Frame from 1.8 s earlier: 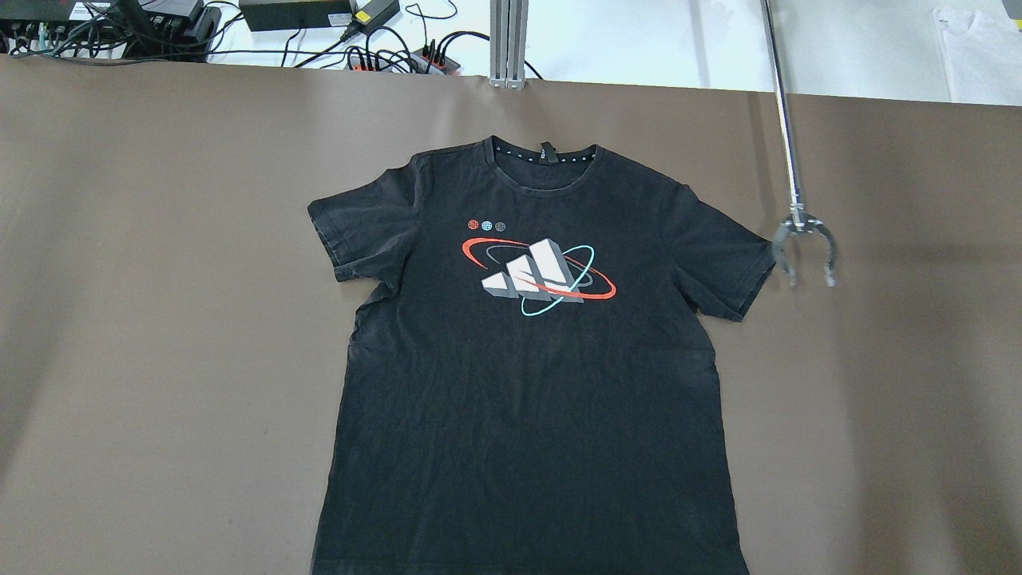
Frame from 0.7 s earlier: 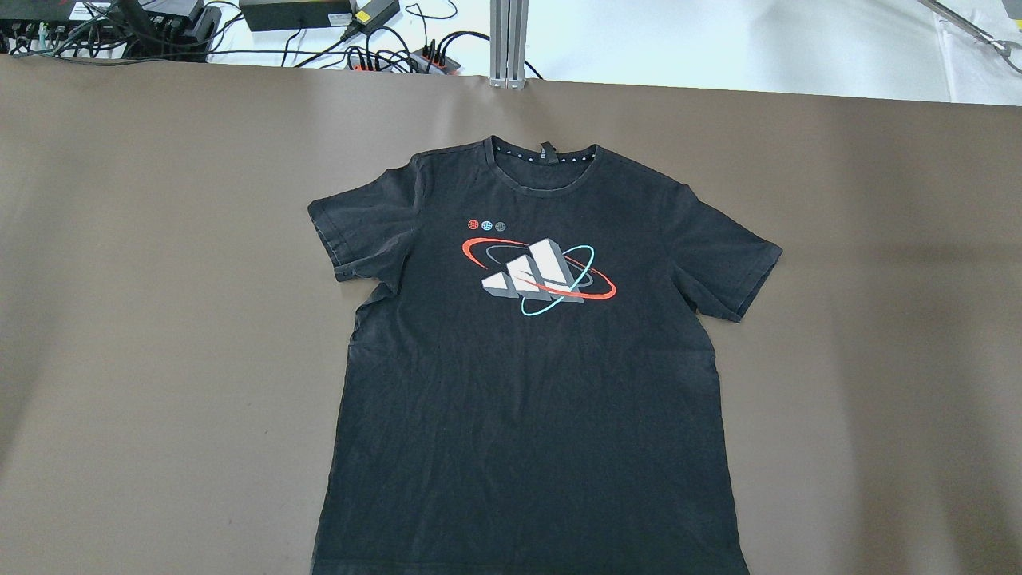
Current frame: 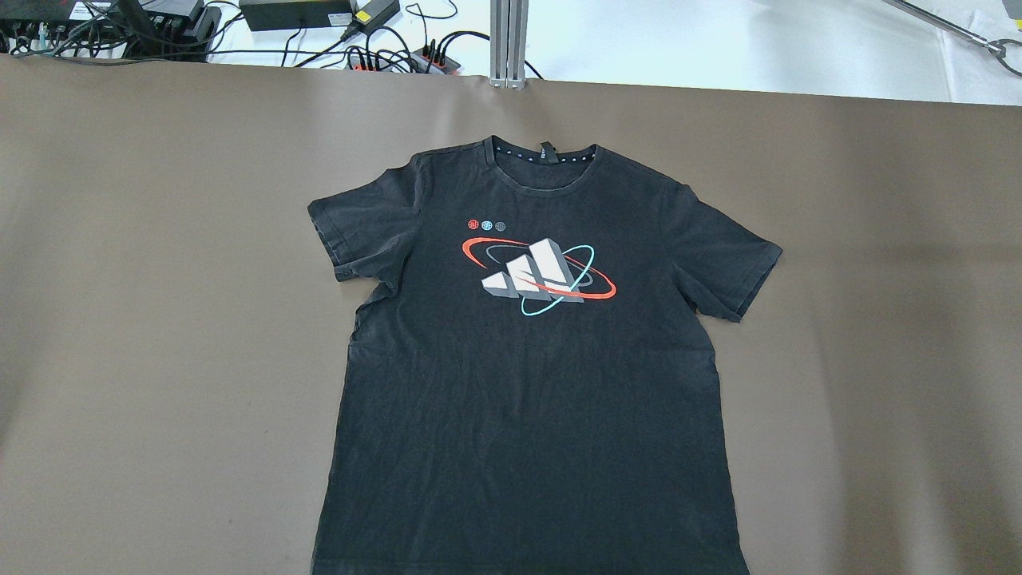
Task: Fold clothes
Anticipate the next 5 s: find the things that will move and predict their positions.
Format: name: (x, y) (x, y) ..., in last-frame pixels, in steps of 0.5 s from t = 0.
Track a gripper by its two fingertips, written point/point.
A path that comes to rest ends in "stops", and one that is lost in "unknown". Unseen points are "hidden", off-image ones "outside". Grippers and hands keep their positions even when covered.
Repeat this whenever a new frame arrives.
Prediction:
robot's left gripper: outside outside outside outside outside outside outside outside outside outside (14, 139)/(74, 164)
robot's right gripper: outside (938, 270)/(989, 263) (798, 263)/(845, 267) (761, 252)/(804, 261) (759, 255)/(795, 262) (763, 254)/(776, 256) (749, 255)/(750, 255) (687, 250)/(688, 250) (641, 230)/(642, 230) (624, 236)/(635, 238) (605, 233)/(654, 242)

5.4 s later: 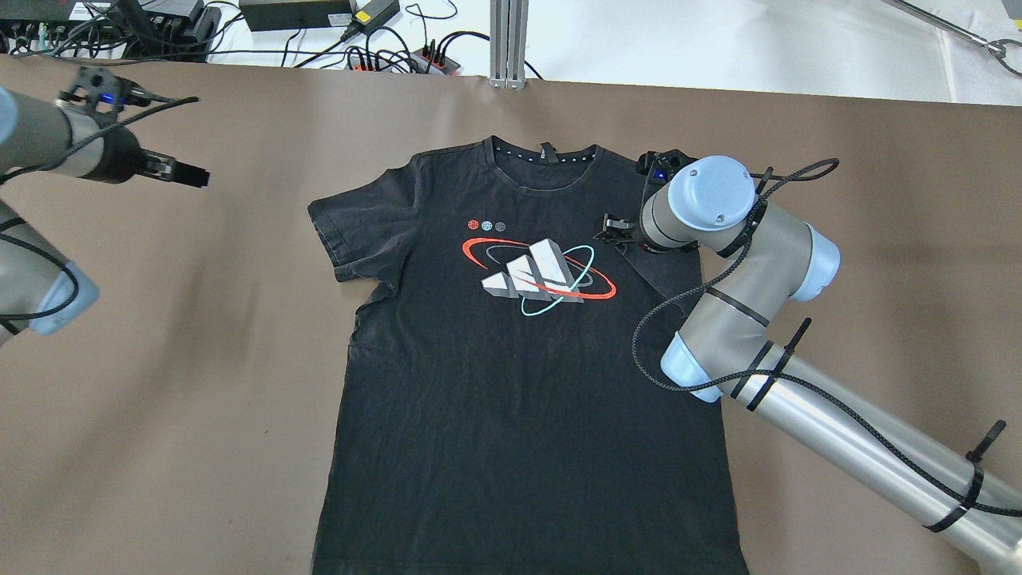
robot's left gripper: (195, 173)/(244, 186) (270, 206)/(299, 213) (297, 202)/(314, 206) (303, 204)/(317, 208) (320, 208)/(323, 208) (357, 196)/(358, 196) (426, 216)/(427, 216) (471, 227)/(472, 227) (468, 222)/(484, 221) (417, 250)/(469, 246) (360, 315)/(415, 309)
robot's right gripper: (612, 239)/(662, 248) (617, 241)/(666, 251) (615, 246)/(665, 255) (614, 247)/(664, 256) (613, 246)/(663, 256) (612, 245)/(662, 255) (613, 246)/(663, 255) (614, 247)/(664, 256) (615, 247)/(665, 256) (607, 252)/(657, 265) (630, 357)/(684, 380)

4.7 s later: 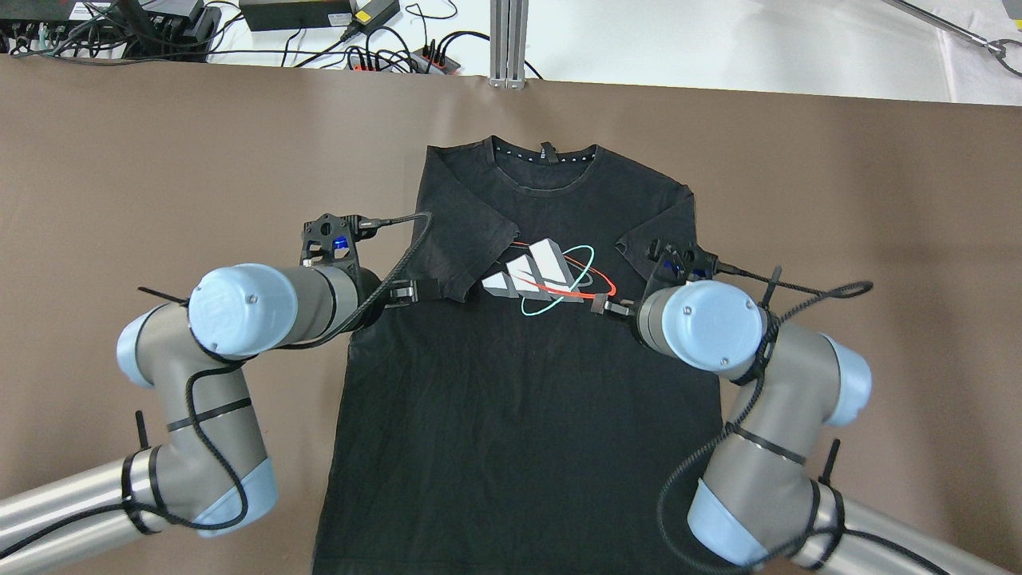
robot's left gripper: (384, 286)/(438, 281) (352, 320)/(408, 314) (352, 321)/(408, 314) (360, 325)/(415, 319) (369, 329)/(426, 324) (370, 329)/(427, 324) (369, 329)/(426, 324) (364, 334)/(421, 326) (338, 435)/(395, 421) (311, 533)/(367, 519) (307, 569)/(347, 558)
robot's right gripper: (608, 295)/(660, 313) (655, 411)/(709, 439) (702, 505)/(751, 537) (720, 540)/(758, 565) (723, 568)/outside outside outside outside outside stops

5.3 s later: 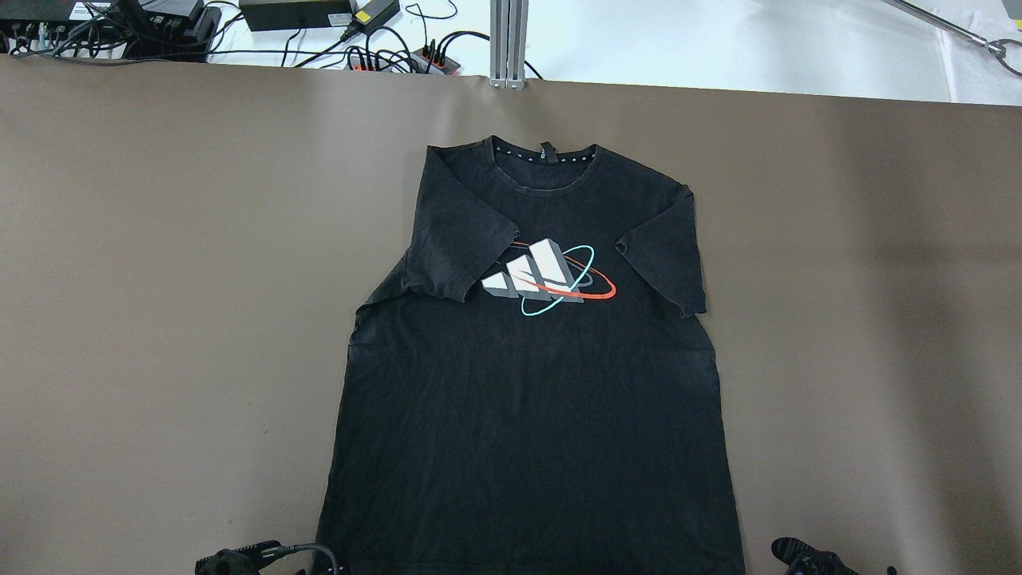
black printed T-shirt: (533, 369) (533, 369) (533, 369) (535, 362) (544, 322) (549, 304) (554, 287) (547, 275) (540, 263) (534, 251) (529, 242)
robot's left gripper: (305, 573)/(343, 563) (320, 569)/(331, 566) (324, 567)/(325, 566) (339, 515)/(341, 515) (345, 368)/(346, 368) (353, 268)/(354, 268) (341, 237)/(343, 236) (338, 217)/(339, 216) (357, 186)/(358, 185) (363, 158)/(364, 157) (375, 144)/(376, 143)
robot's right gripper: outside outside outside (702, 526)/(703, 526) (721, 408)/(721, 408) (774, 303)/(774, 303) (766, 245)/(767, 245) (728, 207)/(728, 207) stops

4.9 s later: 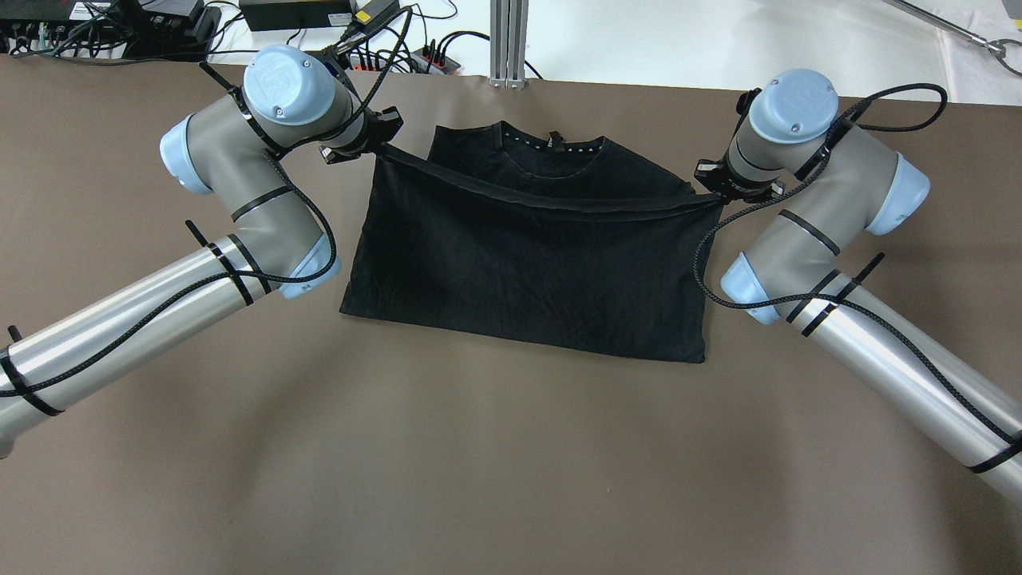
black printed T-shirt: (530, 244) (527, 236) (527, 236) (527, 236) (527, 236) (527, 236) (527, 236) (527, 239) (546, 329) (565, 425) (565, 426)
robot's left gripper: (377, 148)/(378, 147) (355, 137)/(365, 132) (341, 143)/(374, 125) (342, 142)/(377, 124) (349, 141)/(385, 122) (357, 137)/(393, 118) (358, 135)/(395, 116) (363, 132)/(400, 111) (370, 130)/(407, 109) (379, 134)/(417, 113) (399, 159)/(439, 136)
robot's right gripper: (727, 200)/(728, 200) (720, 180)/(731, 184) (701, 192)/(724, 205) (683, 283)/(713, 300) (672, 318)/(700, 335) (671, 335)/(697, 350) (682, 343)/(685, 345) (687, 376)/(687, 376) (649, 518)/(650, 519) outside (566, 559)/outside

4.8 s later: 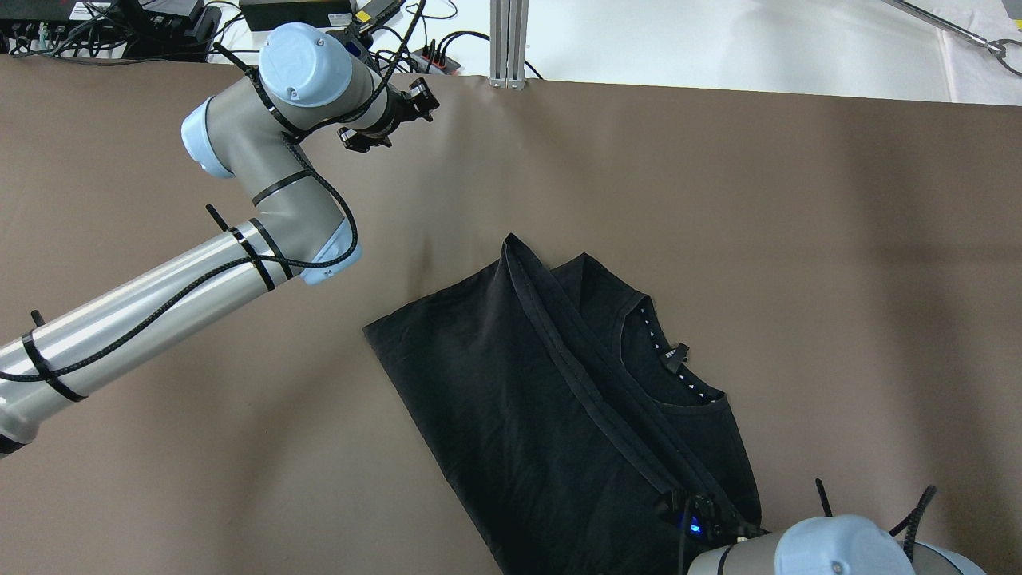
black printed T-shirt: (565, 426) (565, 426) (565, 426) (565, 426) (565, 426) (565, 426) (547, 407) (522, 376) (502, 330) (495, 313) (495, 313)
robot's left gripper: (393, 143)/(431, 121) (388, 226)/(432, 203) (372, 315)/(416, 293) (354, 333)/(396, 312) (355, 339)/(387, 323) (366, 345)/(384, 335) (380, 300)/(381, 299) (394, 178)/(395, 178) (441, 133)/(442, 132) (447, 122)/(452, 120) (405, 132)/(444, 116)
robot's right gripper: outside (573, 441)/(626, 473) (597, 352)/(643, 388) (617, 307)/(659, 343) (610, 295)/(651, 330) (608, 294)/(649, 329) (608, 293)/(648, 329) (601, 299)/(642, 334) (593, 313)/(635, 347) (585, 320)/(627, 353) (538, 349)/(585, 363)

